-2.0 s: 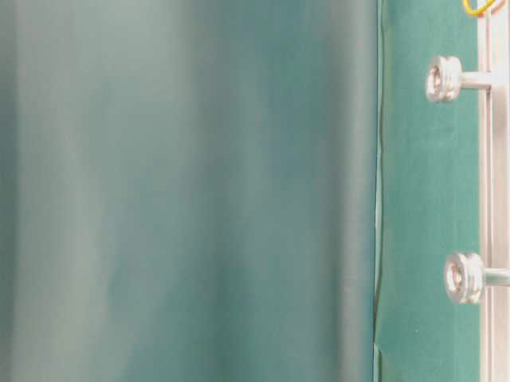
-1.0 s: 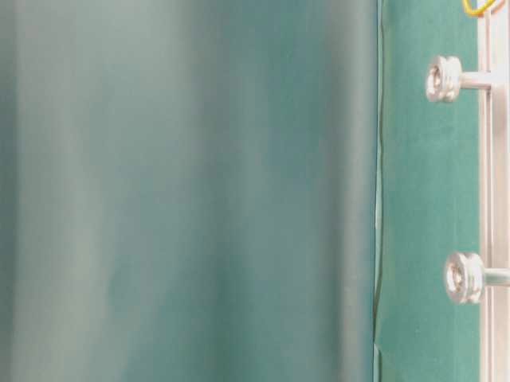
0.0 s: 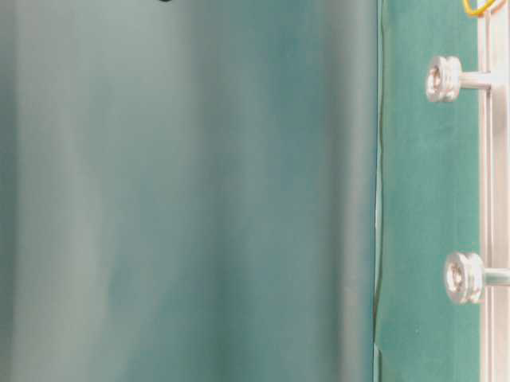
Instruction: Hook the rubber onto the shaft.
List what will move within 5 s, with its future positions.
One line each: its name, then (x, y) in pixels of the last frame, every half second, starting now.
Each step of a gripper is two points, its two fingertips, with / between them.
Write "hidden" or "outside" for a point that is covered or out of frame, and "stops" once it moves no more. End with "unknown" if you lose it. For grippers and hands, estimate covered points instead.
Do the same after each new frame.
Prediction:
orange rubber band: (481, 5) (481, 5) (481, 5) (482, 6) (482, 7) (481, 7) (477, 5) (453, 2) (395, 8) (383, 9) (387, 10)

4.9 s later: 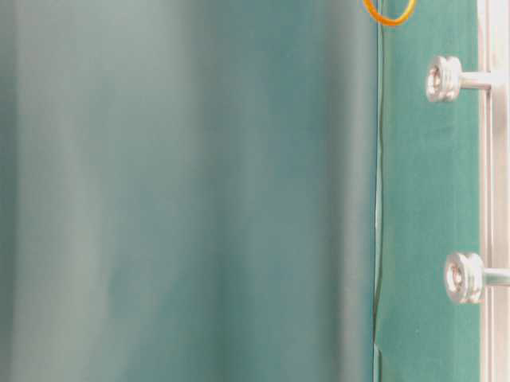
orange rubber band: (390, 9) (377, 16) (371, 41) (364, 65) (366, 70) (370, 70) (376, 70) (382, 69) (384, 69) (385, 70) (391, 71)
black robot gripper: outside outside outside (339, 7)/(338, 16) (343, 8)/(341, 17) (348, 9)/(347, 17) (355, 8)/(354, 17) (363, 8)/(361, 17) (365, 8)/(363, 17) (365, 8)/(364, 17) (372, 7)/(370, 16)

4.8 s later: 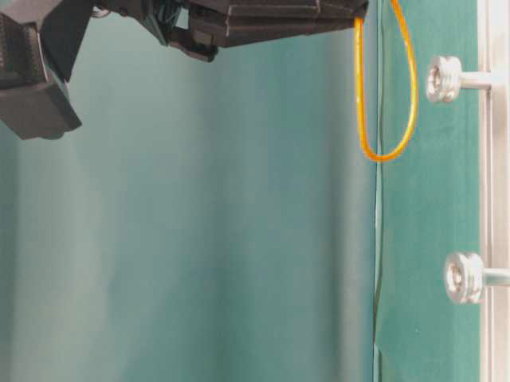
orange rubber band: (386, 70) (399, 72) (412, 72) (417, 62) (427, 50) (432, 52) (444, 68) (439, 107) (431, 141) (430, 138) (427, 147)
black robot gripper: (366, 8)/(364, 17) (382, 4)/(380, 12) (398, 0)/(395, 6) outside outside outside (464, 72)/(464, 62) (448, 144)/(449, 134) (430, 217)/(433, 207) (426, 216)/(429, 206) (419, 238)/(423, 228)

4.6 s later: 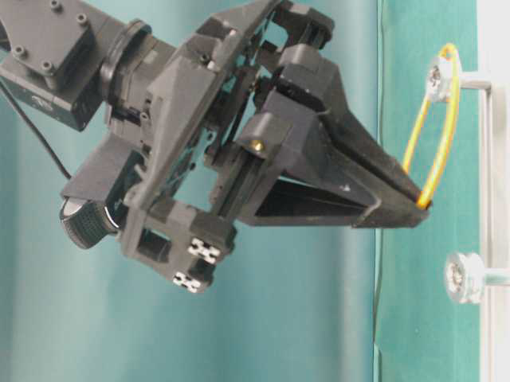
orange rubber band: (430, 137) (426, 150) (423, 164) (422, 171) (426, 176) (435, 181) (445, 184) (453, 186) (457, 186) (458, 187) (461, 186)
black robot gripper: (426, 216)/(429, 205) (418, 244)/(421, 234) (410, 272)/(413, 263) (409, 289)/(412, 280) (421, 302)/(423, 294) (438, 314)/(439, 306) (456, 320)/(458, 312) (474, 324)/(476, 316) (481, 327)/(482, 319) (482, 329)/(483, 321) (489, 328)/(491, 320)

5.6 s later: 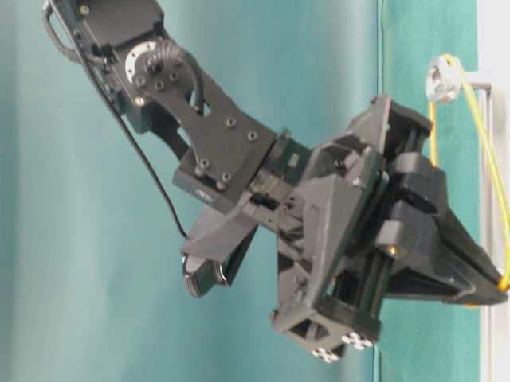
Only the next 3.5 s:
orange rubber band: (469, 183) (466, 182) (463, 180) (461, 179) stops
black robot gripper: (506, 298)/(508, 287) (501, 260)/(502, 250) (495, 222)/(497, 213) (491, 192)/(493, 183) (485, 199)/(481, 163) (437, 199)/(439, 135) (329, 176)/(344, 119) (269, 154)/(291, 103)

